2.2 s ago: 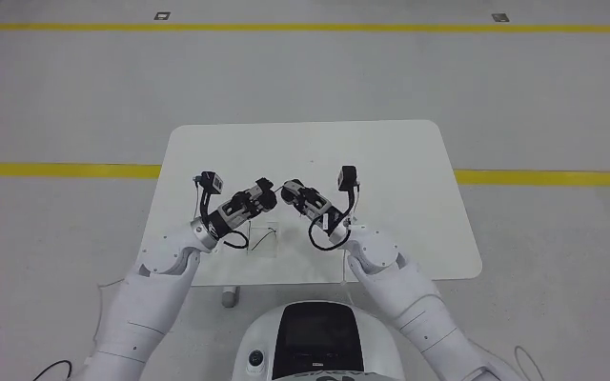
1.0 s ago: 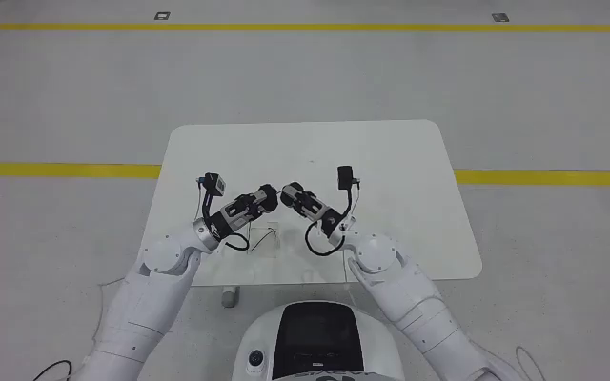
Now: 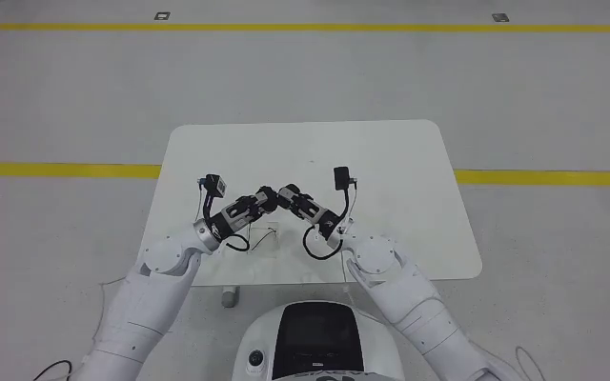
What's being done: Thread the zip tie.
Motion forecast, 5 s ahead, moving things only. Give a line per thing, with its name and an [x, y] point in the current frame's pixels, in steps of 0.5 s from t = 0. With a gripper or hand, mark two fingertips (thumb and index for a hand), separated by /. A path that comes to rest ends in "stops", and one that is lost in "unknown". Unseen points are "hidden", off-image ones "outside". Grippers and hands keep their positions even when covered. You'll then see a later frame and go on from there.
black zip tie: [273, 195] [273, 195] [269, 196] [261, 199] [253, 209] [249, 228] [251, 234] stops
robot's left gripper: [275, 193]/[275, 191] [275, 193]/[275, 192] [271, 192]/[271, 191] [269, 193]/[269, 192] [248, 217]/[248, 217] [251, 226]/[251, 226] [258, 235]/[258, 235] stops
robot's right gripper: [279, 189]/[279, 189] [279, 189]/[279, 189] [284, 181]/[286, 189] [296, 175]/[295, 199] [280, 208]/[276, 232] [277, 212]/[274, 240] [277, 205]/[270, 239] [274, 216]/[269, 245] [260, 236]/[259, 238] [263, 234]/[263, 235] [262, 232]/[262, 236]

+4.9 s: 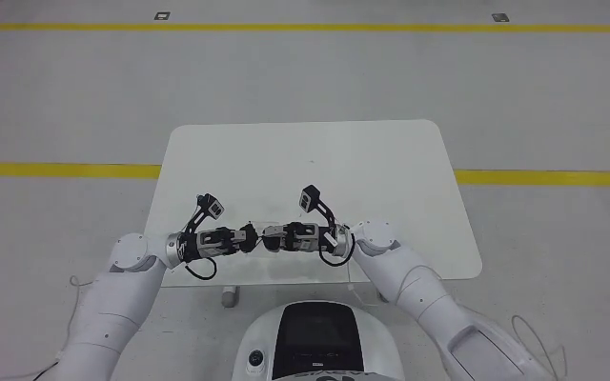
robot's left gripper: [258, 235]/[258, 235] [258, 235]/[258, 235] [258, 235]/[258, 235] [258, 235]/[258, 235] [258, 235]/[258, 235] [258, 235]/[258, 235] [259, 243]/[249, 227] stops
robot's right gripper: [263, 231]/[262, 237] [262, 233]/[262, 236] [261, 234]/[261, 236] [260, 235]/[260, 235] [260, 232]/[259, 238] [260, 235]/[260, 235] [262, 231]/[262, 231] [265, 225]/[265, 225] [266, 220]/[266, 220] [265, 223]/[265, 223] [262, 229]/[262, 229]

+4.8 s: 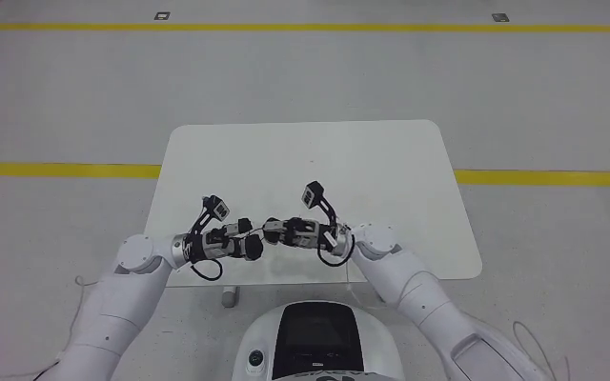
black zip tie: [256, 230] [259, 232] [261, 235] [262, 235] [261, 237] [259, 237] [258, 237] [256, 236] [240, 218] stops
robot's left gripper: [262, 247]/[248, 224] [261, 246]/[250, 226] [263, 239]/[263, 238] [263, 239]/[262, 237] [265, 240]/[263, 236] [264, 239]/[264, 239] [261, 237]/[261, 237] [261, 237]/[261, 237] [246, 217]/[246, 217] [238, 214]/[238, 214] [243, 219]/[243, 219]
robot's right gripper: [262, 226]/[262, 227] [263, 235]/[263, 235] [266, 235]/[267, 235] [267, 236]/[267, 236] [265, 237]/[265, 238] [263, 237]/[264, 238] [271, 224]/[272, 238] [282, 214]/[280, 243] stops

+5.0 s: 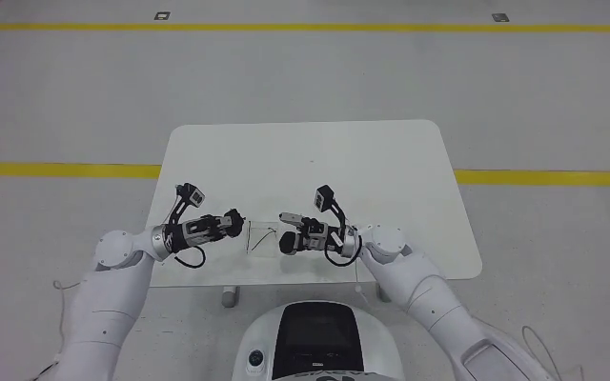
black zip tie: [237, 220] [219, 221] [209, 225] stops
robot's left gripper: [243, 219]/[243, 219] [229, 220]/[229, 219] [212, 225]/[212, 225] stops
robot's right gripper: [282, 214]/[280, 244] [282, 214]/[280, 244] [282, 214]/[280, 244] [253, 218]/[280, 238] [242, 220]/[273, 236] [229, 228]/[269, 237] [230, 226]/[260, 233] [235, 231]/[254, 235] stops

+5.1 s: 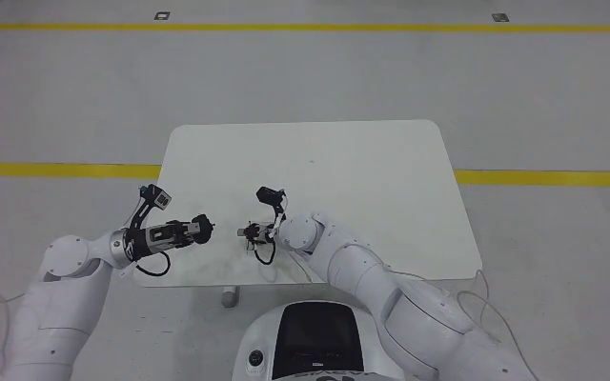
black zip tie: [249, 237] [247, 237] [246, 236] [245, 235] [245, 235] [244, 234] [244, 233] [242, 227] [241, 224] [249, 214] [257, 203]
robot's right gripper: [235, 231]/[251, 235] [234, 232]/[248, 235] [238, 233]/[246, 234] [240, 232]/[245, 233] [242, 232]/[243, 232] [241, 232]/[243, 232] [241, 231]/[242, 231] [241, 225]/[242, 225] [239, 222]/[239, 223] [246, 207]/[247, 207] [250, 209]/[251, 209]

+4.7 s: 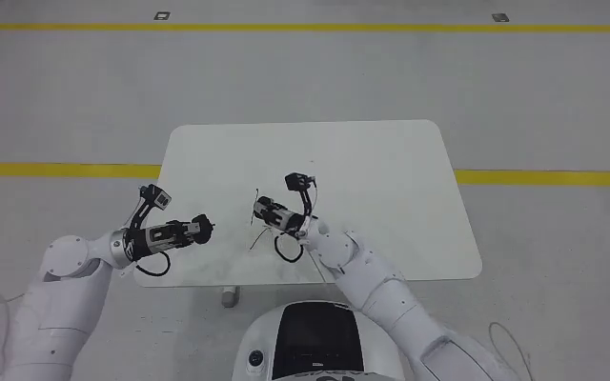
black zip tie: [254, 207] [258, 200] [258, 197] [250, 202] [236, 208] [228, 209] [223, 212] [221, 213] [218, 216] stops
robot's right gripper: [253, 204]/[253, 204] [250, 208]/[251, 208] [262, 196]/[263, 195] [255, 197]/[255, 197] [235, 206]/[235, 205] [226, 207]/[227, 206] [221, 210]/[222, 210] [220, 210]/[221, 209] [217, 212]/[218, 211] stops

